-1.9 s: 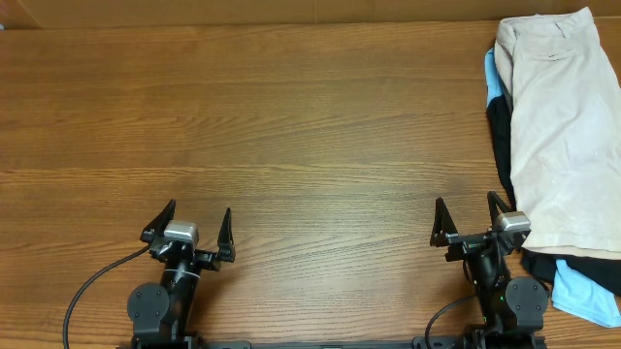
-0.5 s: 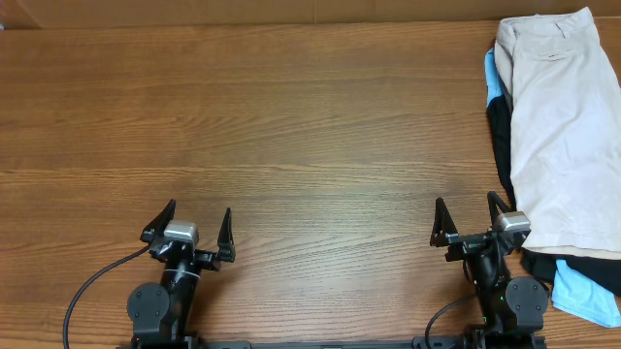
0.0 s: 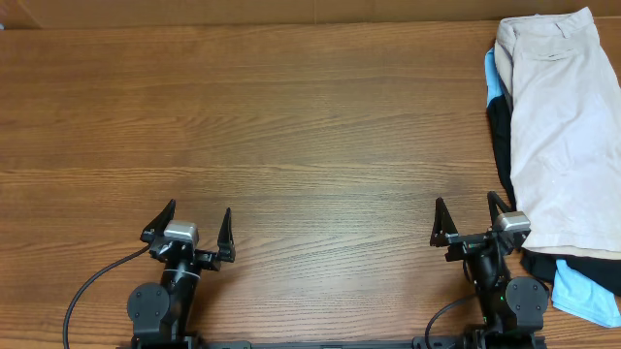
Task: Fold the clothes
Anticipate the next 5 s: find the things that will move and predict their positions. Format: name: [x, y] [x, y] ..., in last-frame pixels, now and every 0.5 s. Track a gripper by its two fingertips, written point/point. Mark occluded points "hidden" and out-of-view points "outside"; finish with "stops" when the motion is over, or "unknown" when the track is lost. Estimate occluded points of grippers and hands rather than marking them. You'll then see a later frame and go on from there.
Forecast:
robot's left gripper: [175, 202]/[227, 209] [175, 202]/[227, 209] [176, 202]/[227, 209] [173, 199]/[226, 206] [147, 188]/[209, 194] [135, 122]/[197, 124] [177, 112]/[225, 109] [219, 104]/[267, 108] [213, 97]/[265, 95] [209, 96]/[261, 94] [203, 93]/[256, 90]
robot's right gripper: [439, 199]/[488, 193] [439, 199]/[488, 193] [450, 193]/[505, 182] [461, 184]/[522, 175] [481, 105]/[551, 94] [472, 35]/[536, 28] [538, 5]/[596, 16] [561, 50]/[606, 66] [501, 81]/[540, 87] [517, 91]/[548, 95] [534, 93]/[534, 93]

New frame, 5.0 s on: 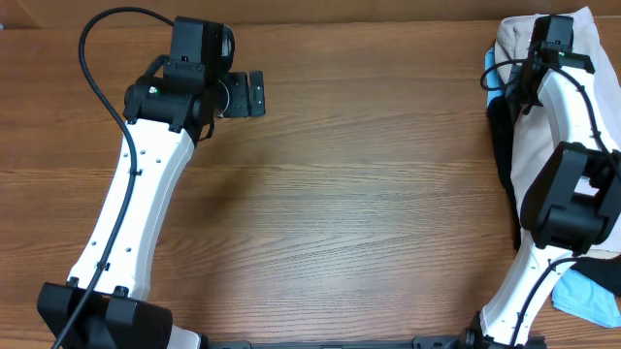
beige shorts: [565, 138] [556, 134] [489, 145] [403, 163] [388, 168] [374, 173] [350, 174] [315, 167] [286, 162] [276, 160] [278, 159]
robot's left gripper: [203, 93]/[256, 90] [179, 57]/[237, 55] [149, 87]/[207, 81] [118, 93]/[177, 82] [123, 92]/[181, 83] [202, 149]/[248, 142] [225, 168]/[255, 161] [223, 143]/[224, 143] [124, 106]/[167, 94] [112, 103]/[162, 90] [146, 82]/[196, 76]
robot's right gripper: [534, 93]/[534, 93] [536, 45]/[536, 45] [399, 79]/[399, 79] [267, 134]/[267, 134] [247, 161]/[278, 147] [380, 80]/[414, 86] [384, 82]/[416, 86] [387, 82]/[413, 85] [384, 85]/[410, 88] [397, 128]/[424, 133] [396, 174]/[418, 180]

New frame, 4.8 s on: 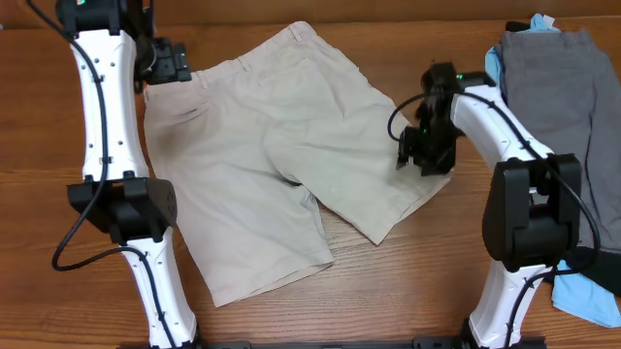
beige shorts: [276, 160] [282, 159] [296, 155] [318, 148] [318, 148] [318, 148] [316, 148] [298, 152] [273, 157] [264, 158] [265, 158]
robot's left gripper: [134, 88]/[185, 79] [151, 81]/[201, 75] [164, 72]/[214, 69] [177, 60]/[227, 58] [185, 90]/[229, 93] [171, 133]/[208, 132] [155, 145]/[187, 138] [147, 144]/[179, 136] [104, 167]/[140, 154] [92, 41]/[151, 35] [77, 20]/[144, 15]
robot's right gripper: [398, 167]/[421, 173] [405, 155]/[423, 162] [444, 115]/[458, 124] [445, 94]/[466, 104] [435, 65]/[473, 75] [405, 74]/[442, 78] [396, 75]/[433, 78] [396, 72]/[433, 75] [395, 71]/[433, 75] [364, 93]/[398, 97] [336, 148]/[374, 146]

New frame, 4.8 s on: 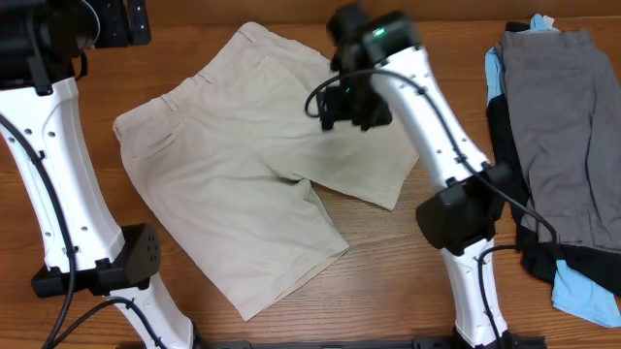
beige shorts: [264, 158] [267, 158] [270, 158] [274, 158] [288, 156] [318, 150] [324, 148] stops
robot's left gripper: [75, 17]/[142, 12] [84, 28]/[149, 23] [88, 33]/[152, 28] [99, 37]/[160, 32] [149, 51]/[202, 49] [153, 38]/[205, 38] [156, 43]/[207, 50] [171, 109]/[208, 105] [159, 123]/[188, 114] [180, 132]/[213, 128] [161, 144]/[201, 135]
robot's right gripper: [327, 130]/[365, 127] [342, 165]/[376, 165] [349, 167]/[379, 171] [397, 110]/[422, 119] [407, 91]/[431, 98] [445, 84]/[469, 94] [445, 28]/[485, 46] [448, 21]/[490, 38] [449, 24]/[493, 39] stops

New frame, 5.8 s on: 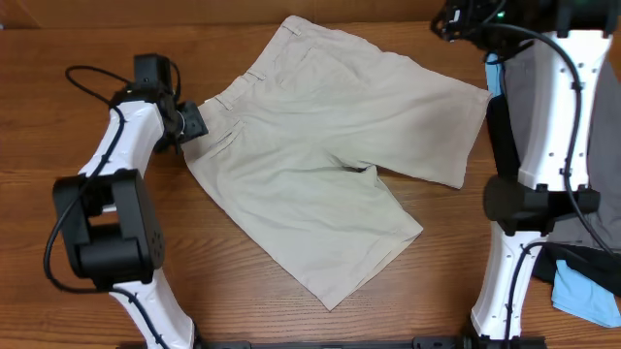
beige shorts: [324, 148] [303, 157] [282, 165] [282, 165] [282, 165] [288, 164] [296, 161] [305, 158] stops
robot's left gripper: [171, 141]/[198, 129] [179, 156]/[185, 153] [114, 212]/[151, 188] [106, 141]/[149, 117] [115, 89]/[166, 74] [115, 86]/[165, 71] [126, 70]/[177, 58] [125, 56]/[176, 44] [116, 66]/[171, 55] [88, 101]/[152, 87] [77, 147]/[138, 125]
robot's right gripper: [430, 30]/[470, 40] [405, 48]/[444, 56] [389, 69]/[426, 79] [388, 129]/[424, 140] [356, 161]/[391, 168] [371, 137]/[403, 148] [400, 95]/[427, 107] [405, 80]/[441, 93] [433, 31]/[479, 49] [402, 22]/[456, 38] [386, 156]/[438, 172]

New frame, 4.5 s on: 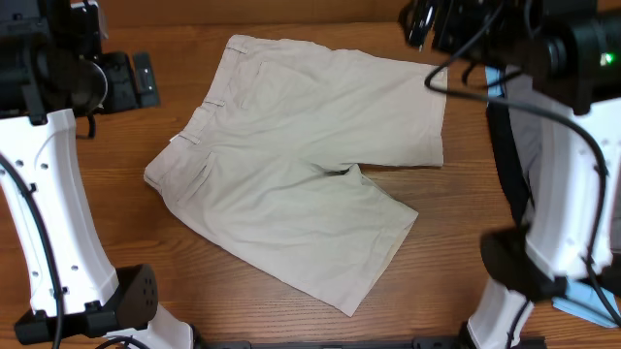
beige shorts: [305, 158] [305, 158] [305, 158] [307, 157] [316, 154] [332, 155] stops
robot's left gripper: [88, 101]/[152, 87] [77, 147]/[138, 125] [103, 154]/[157, 135] [104, 155]/[158, 135] [105, 154]/[158, 134] [118, 153]/[169, 133] [133, 188]/[174, 165] [166, 208]/[187, 185] [188, 204]/[190, 201] stops
robot's right gripper: [402, 22]/[456, 38] [386, 156]/[438, 172] [378, 195]/[417, 210] [391, 208]/[413, 217] [427, 194]/[427, 194] [430, 179]/[464, 201] [438, 185]/[481, 215] [427, 209]/[467, 242] [423, 225]/[457, 256] [401, 259]/[428, 284] [396, 271]/[421, 293]

